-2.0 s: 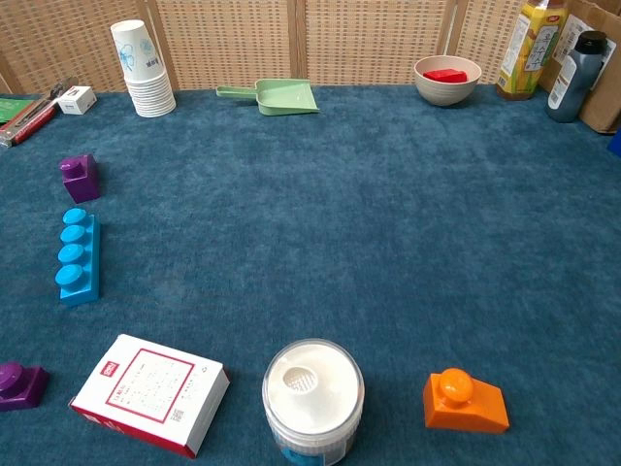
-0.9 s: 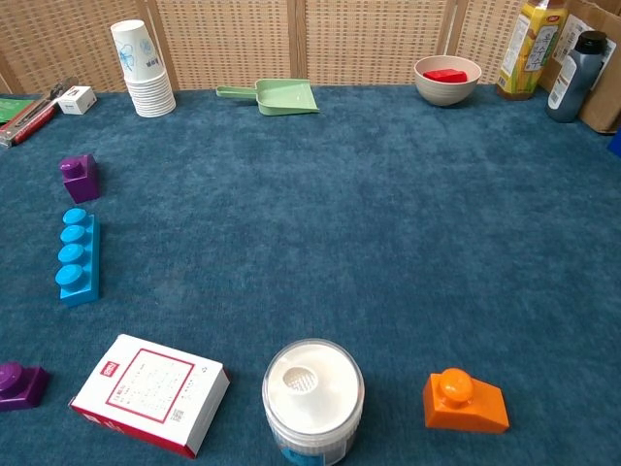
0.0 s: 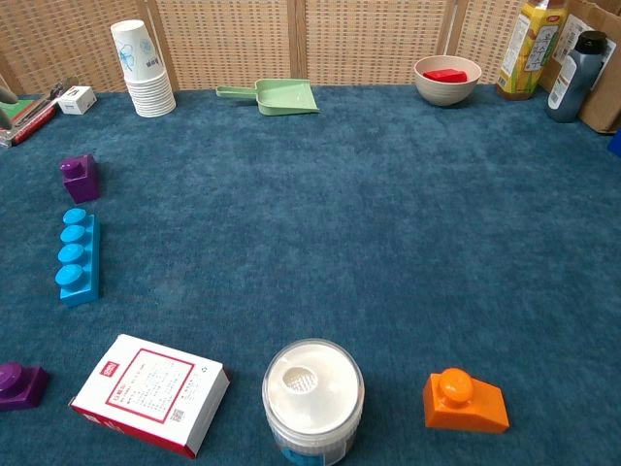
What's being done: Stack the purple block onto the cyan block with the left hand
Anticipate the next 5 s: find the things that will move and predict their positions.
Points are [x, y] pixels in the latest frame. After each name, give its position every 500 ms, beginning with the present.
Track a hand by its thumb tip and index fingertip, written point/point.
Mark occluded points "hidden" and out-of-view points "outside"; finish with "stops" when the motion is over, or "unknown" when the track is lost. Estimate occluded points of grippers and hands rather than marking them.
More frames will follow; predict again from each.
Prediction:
purple sloped block: [81, 178] [81, 178] [81, 178] [81, 178] [81, 176] [75, 165] [56, 175] [57, 206] [57, 219] [58, 230] [60, 236]
five-fingered robot hand: [0, 173]/[10, 127] [4, 177]/[59, 134] [44, 183]/[94, 144] [64, 185]/[100, 158] [69, 185]/[90, 165] [63, 175]/[84, 155] [41, 186]/[69, 165] [40, 216]/[73, 195] [37, 228]/[75, 208] [37, 239]/[79, 222] [39, 244]/[80, 226]

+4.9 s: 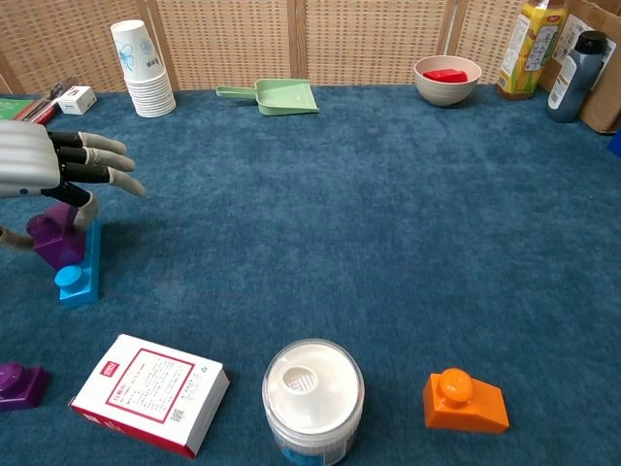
purple sloped block: [59, 236] [63, 235] [68, 234] [72, 231] [67, 233] [67, 233] [68, 234] [69, 235] [75, 228] [77, 228] [83, 233]
cyan four-stud block: [80, 260] [81, 258] [82, 257] [82, 255] [81, 257] [81, 257] [81, 257] [82, 255] [86, 249] [86, 249] [92, 253]
five-fingered robot hand: [38, 244]/[80, 226] [43, 247]/[83, 227] [49, 249]/[89, 229] [53, 244]/[127, 209] [42, 230]/[113, 195] [43, 224]/[95, 199] [46, 224]/[85, 204] [47, 226]/[82, 210] [51, 221]/[82, 202] [51, 211]/[100, 174] [60, 214]/[112, 156]

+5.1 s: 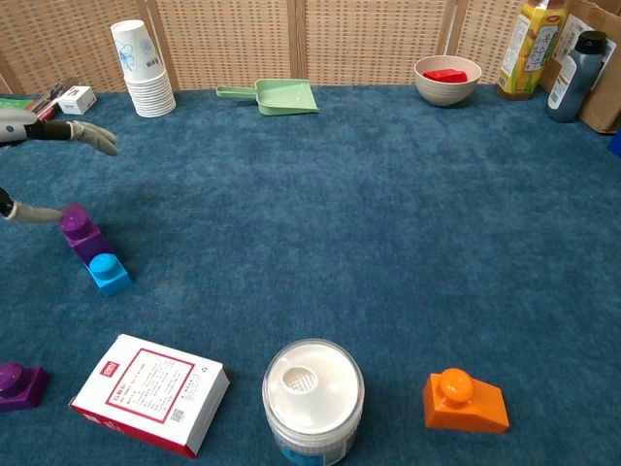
purple sloped block: [84, 234] [87, 246] [89, 245] [89, 245] [89, 245] [89, 245] [89, 245] [97, 248] stops
cyan four-stud block: [93, 254] [99, 265] [100, 265] [100, 265] [100, 265] [100, 265] [100, 265] [106, 269] stops
five-fingered robot hand: [62, 216]/[115, 153] [97, 202]/[132, 150] [110, 199]/[141, 153] [130, 204]/[159, 169] [145, 204]/[172, 177] [151, 211]/[184, 176] [150, 243]/[183, 197] [155, 249]/[185, 200] [124, 170]/[158, 129] [70, 115]/[111, 76] [28, 102]/[68, 61]

